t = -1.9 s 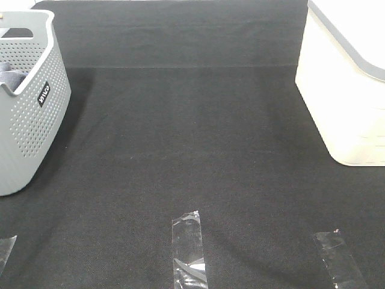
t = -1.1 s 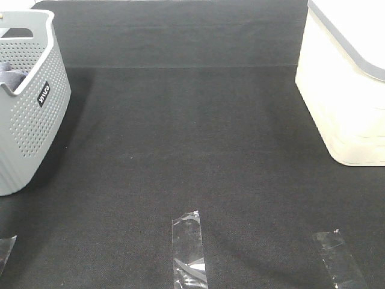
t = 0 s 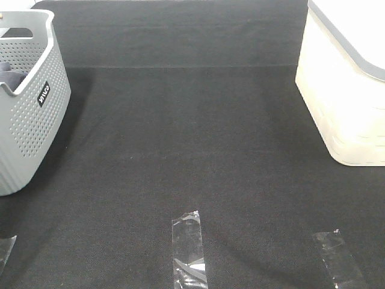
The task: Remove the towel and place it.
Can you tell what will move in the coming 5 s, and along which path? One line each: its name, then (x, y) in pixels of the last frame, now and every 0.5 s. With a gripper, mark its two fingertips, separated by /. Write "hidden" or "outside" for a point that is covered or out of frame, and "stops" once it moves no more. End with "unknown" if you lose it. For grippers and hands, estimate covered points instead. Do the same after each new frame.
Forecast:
grey-purple towel: (10, 79) (10, 79) (10, 79) (10, 79) (10, 79) (9, 75) (11, 58) (41, 54) (90, 61) (139, 69) (148, 66)

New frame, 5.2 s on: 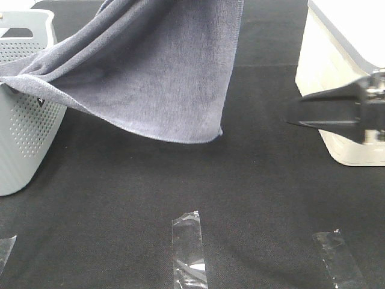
grey-purple towel: (150, 64) (151, 65) (151, 64) (152, 63) (152, 62) (152, 62) (152, 69) (168, 58) (187, 52) (216, 56) (210, 60)
right gripper: (289, 107)/(286, 119) (255, 110)/(253, 122) (229, 123)/(224, 136) (224, 110)/(211, 123) (223, 115)/(208, 129) (212, 117)/(208, 123) (217, 112)/(217, 117) (264, 72)/(265, 76) outside outside outside

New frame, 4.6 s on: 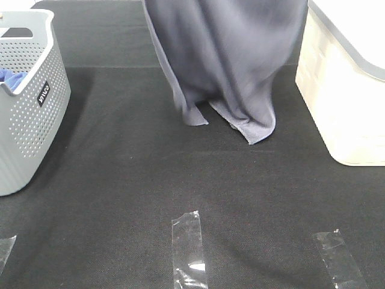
grey-purple towel: (227, 54) (206, 61) (199, 56) (192, 50) (190, 47) (198, 50) (204, 58) (204, 96) (205, 134) (206, 167) (205, 188)

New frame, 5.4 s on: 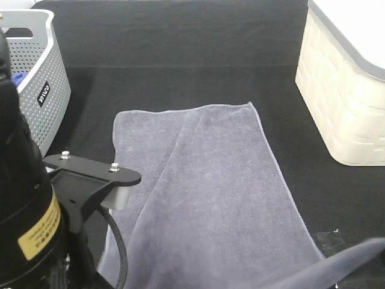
left gripper: outside outside (41, 184)/(99, 190) (69, 140)/(116, 143) (96, 97)/(133, 96) (110, 107)/(143, 108) (104, 109)/(137, 111) (102, 108)/(136, 109) (101, 113)/(134, 115) (98, 123)/(131, 125) (107, 126)/(128, 127)
right gripper: outside outside outside outside (252, 73)/(276, 73) (244, 95)/(262, 94) (244, 112)/(260, 110) (248, 116)/(255, 114) (251, 111)/(255, 111) (253, 105)/(257, 105) (253, 105)/(257, 105)

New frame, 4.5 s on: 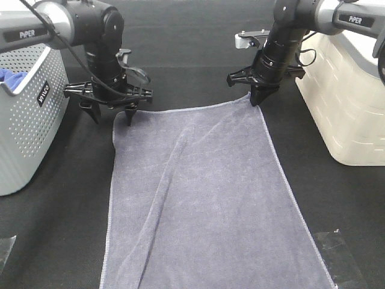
grey-purple towel: (207, 207) (207, 207) (208, 205) (207, 194) (204, 185) (203, 183) (203, 189) stops
left gripper: (97, 123)/(129, 125) (108, 126)/(128, 127) (116, 125)/(124, 125) (118, 95)/(122, 95) (121, 71)/(125, 71) (125, 69)/(129, 69) (126, 85)/(130, 84) (124, 84)/(133, 83) (122, 55)/(133, 53) (111, 14)/(121, 17) outside
right gripper: (253, 105)/(257, 105) (253, 105)/(257, 105) (254, 104)/(258, 103) (255, 82)/(259, 82) (252, 62)/(256, 61) (247, 60)/(251, 59) (247, 79)/(251, 78) (243, 79)/(252, 77) (243, 57)/(253, 55) (240, 15)/(249, 11) outside

